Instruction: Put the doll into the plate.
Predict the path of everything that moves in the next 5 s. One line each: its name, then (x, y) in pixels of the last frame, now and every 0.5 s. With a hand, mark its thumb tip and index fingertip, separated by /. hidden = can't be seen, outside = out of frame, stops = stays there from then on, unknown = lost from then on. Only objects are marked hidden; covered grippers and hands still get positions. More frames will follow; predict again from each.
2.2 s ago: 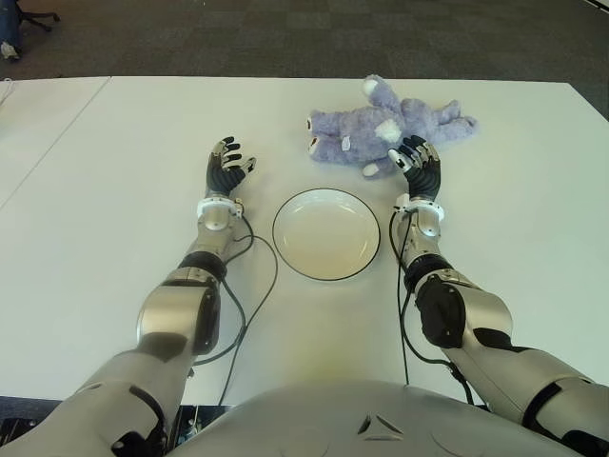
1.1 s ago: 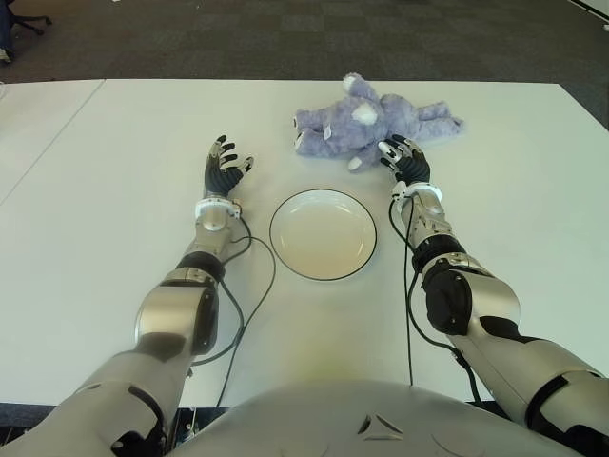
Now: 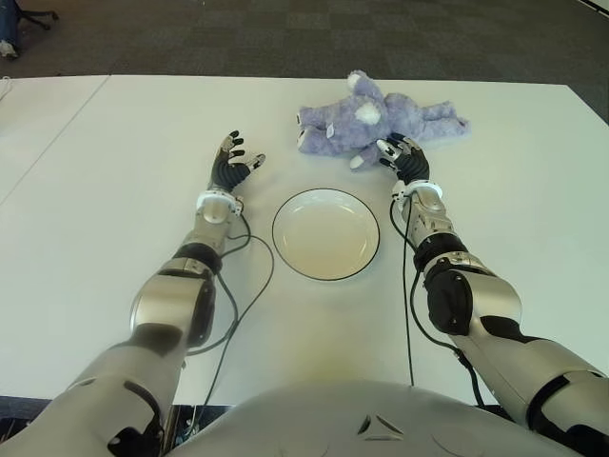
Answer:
purple plush bunny: (374, 123) (368, 121) (362, 118) (357, 117) (353, 116) stops
left robot hand: (264, 156)/(237, 132) (266, 155)/(240, 131) (269, 153)/(243, 129) (271, 152)/(245, 127) (272, 152)/(246, 126) (272, 151)/(246, 126) (272, 151)/(247, 125) (272, 151)/(247, 125) (273, 150)/(247, 124) (274, 145)/(247, 116) (277, 125)/(249, 91)
right robot hand: (378, 143)/(392, 134) (372, 140)/(385, 133) (366, 136)/(378, 131) (363, 133)/(373, 129) (365, 131)/(371, 126) (373, 128)/(374, 119) (384, 115)/(382, 106) (395, 102)/(390, 94) (405, 90)/(399, 81) (414, 79)/(413, 67) (419, 65)/(420, 48)

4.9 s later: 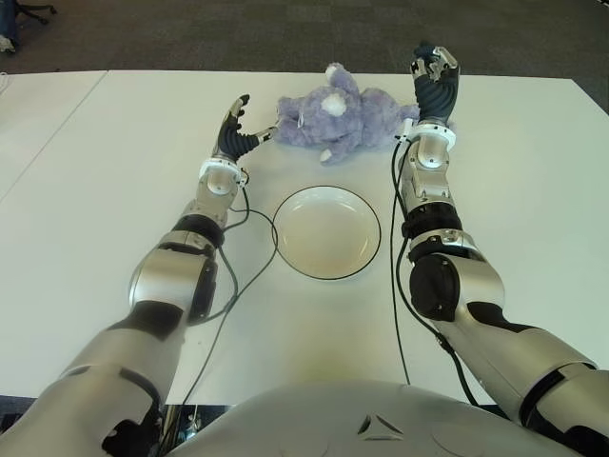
purple plush bunny: (350, 116) (350, 116) (350, 116) (350, 116) (350, 116) (352, 116) (356, 116) (361, 116) stops
left robot hand: (276, 129)/(247, 96) (283, 112)/(257, 68) (290, 96)/(266, 41) (297, 100)/(282, 43) (300, 121)/(295, 60) (304, 136)/(308, 82) (318, 150)/(323, 99) (326, 157)/(328, 107) (333, 163)/(333, 114) (331, 166)/(330, 118) (329, 167)/(329, 122)
right robot hand: (419, 62)/(419, 48) (419, 77)/(425, 49) (420, 91)/(431, 50) (414, 120)/(425, 71) (415, 130)/(422, 83) (405, 141)/(409, 94) (387, 154)/(392, 107) (380, 157)/(386, 113) (371, 161)/(378, 121) (371, 163)/(377, 124) (376, 164)/(376, 128)

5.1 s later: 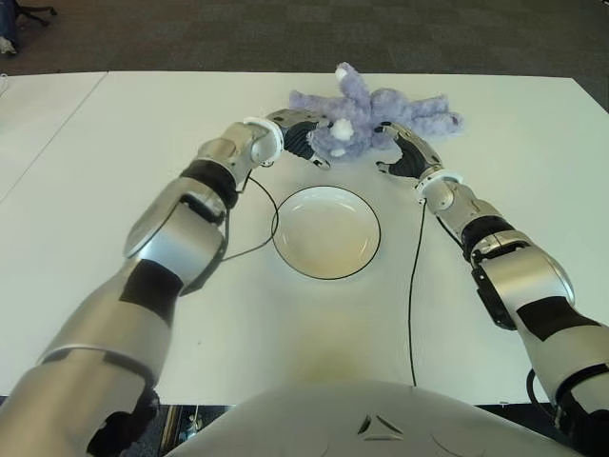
purple plush bunny: (365, 116) (359, 115) (352, 114) stops
left robot hand: (328, 168)/(329, 123) (328, 180)/(336, 142) (313, 214)/(333, 176) (295, 241)/(322, 200) (297, 232)/(327, 188) (305, 172)/(337, 120) (313, 88)/(329, 28) (327, 72)/(331, 5) (349, 123)/(347, 69) (349, 157)/(347, 115) (337, 169)/(338, 127)
right robot hand: (377, 165)/(376, 129) (373, 172)/(372, 132) (366, 180)/(357, 146) (359, 194)/(343, 161) (360, 197)/(343, 163) (361, 190)/(343, 158) (361, 169)/(345, 142) (364, 155)/(346, 134) (364, 146)/(342, 133) (361, 157)/(341, 141) (383, 159)/(357, 145)

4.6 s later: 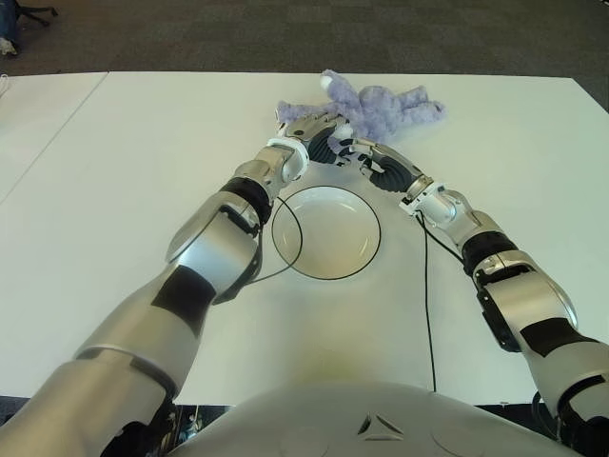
purple plush bunny: (352, 116) (348, 117) (344, 117) (345, 117) (348, 119) (348, 120) (350, 120) (368, 129) stops
white plate with dark rim: (326, 232) (324, 232) (322, 232) (322, 232) (322, 232) (324, 236) (338, 281) (346, 305) stops
left robot hand: (347, 163)/(346, 123) (335, 170)/(336, 128) (323, 178)/(326, 132) (315, 178)/(324, 135) (312, 183)/(326, 135) (313, 189)/(338, 150) (325, 221)/(358, 181) (330, 231)/(364, 185) (329, 225)/(361, 179) (327, 218)/(362, 172) (325, 211)/(363, 166)
right robot hand: (361, 160)/(341, 143) (389, 159)/(362, 145) (417, 157)/(383, 148) (461, 132)/(414, 129) (480, 57)/(470, 44) (482, 50)/(478, 21) (482, 39)/(472, 17) (476, 42)/(466, 21) (469, 49)/(461, 26) (461, 60)/(457, 35) (454, 73)/(453, 44)

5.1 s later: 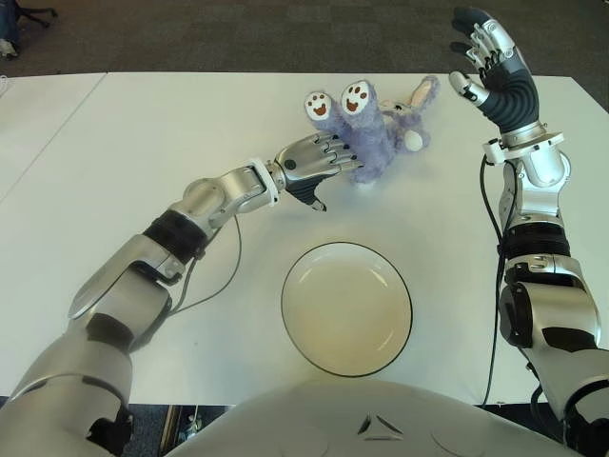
left robot hand: (324, 209)/(364, 165) (318, 196)/(355, 150) (313, 191)/(348, 146) (313, 192)/(347, 146) (316, 182)/(343, 139) (313, 178)/(339, 136) (315, 165)/(330, 130) (294, 142)/(307, 118) (207, 53)/(220, 45) (165, 27)/(176, 25) (191, 59)/(198, 54)
right robot hand: (452, 75)/(452, 46) (401, 162)/(388, 115) (370, 197)/(353, 150) (362, 198)/(344, 149) (367, 180)/(344, 145) (361, 181)/(343, 144) (357, 187)/(343, 144) (358, 183)/(340, 143) (361, 176)/(336, 146) (371, 160)/(346, 135) (411, 105)/(407, 79)

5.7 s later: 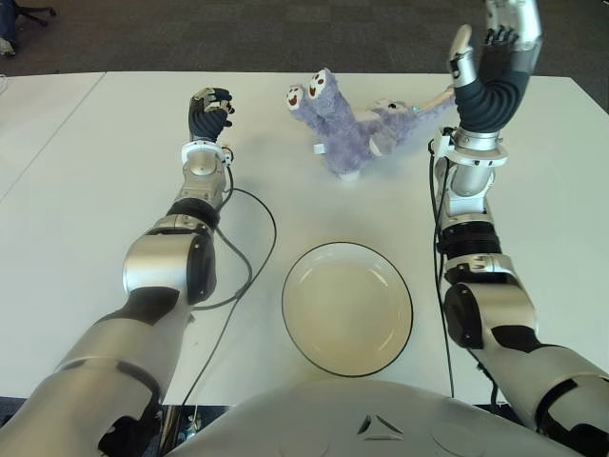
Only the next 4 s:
left robot hand: (226, 103)/(229, 94) (233, 104)/(229, 93) (241, 105)/(228, 92) (250, 105)/(229, 92) (265, 103)/(240, 94) (263, 97)/(246, 96) (263, 95)/(248, 96) stops
right robot hand: (466, 27)/(493, 0) (460, 38)/(480, 13) (398, 65)/(416, 31) (347, 92)/(362, 50) (333, 111)/(345, 79) (340, 116)/(351, 85) (338, 125)/(347, 92) (329, 138)/(339, 102) (330, 142)/(336, 106)

